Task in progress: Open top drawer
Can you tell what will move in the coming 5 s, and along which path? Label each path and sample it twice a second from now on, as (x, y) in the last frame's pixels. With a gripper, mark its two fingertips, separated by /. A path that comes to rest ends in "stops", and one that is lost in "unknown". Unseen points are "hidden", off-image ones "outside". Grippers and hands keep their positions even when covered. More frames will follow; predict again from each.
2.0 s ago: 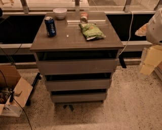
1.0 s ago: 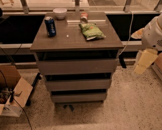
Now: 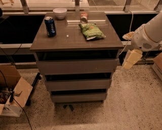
grey top drawer: (77, 63) (77, 63) (77, 63) (77, 63) (77, 63) (77, 64) (77, 65) (77, 66) (78, 67) stops
robot gripper: (123, 37)/(124, 70) (116, 44)/(115, 75) (110, 49)/(108, 77) (106, 54)/(103, 78) (104, 55)/(101, 77) (102, 57)/(99, 76) (102, 60)/(99, 72) (102, 63)/(101, 72) (106, 67)/(106, 83) (110, 71)/(111, 93) (110, 71)/(111, 95)

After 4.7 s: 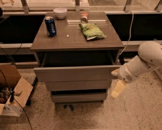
grey top drawer: (78, 68) (78, 68) (78, 68) (78, 68) (78, 68) (78, 69) (78, 71) (78, 73) (78, 75) (78, 78) (78, 79)
robot gripper: (112, 73)/(113, 97) (109, 70)/(110, 94) (107, 67)/(107, 91) (105, 64)/(105, 87) (102, 61)/(102, 84) (102, 65)/(102, 81) (102, 68)/(103, 78) (102, 73)/(103, 78) (104, 76)/(105, 81) (106, 79)/(107, 85) (108, 82)/(109, 91)

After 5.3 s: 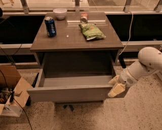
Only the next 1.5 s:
robot gripper: (108, 83)/(109, 96) (112, 79)/(114, 98) (114, 83)/(117, 106) (114, 85)/(114, 104)

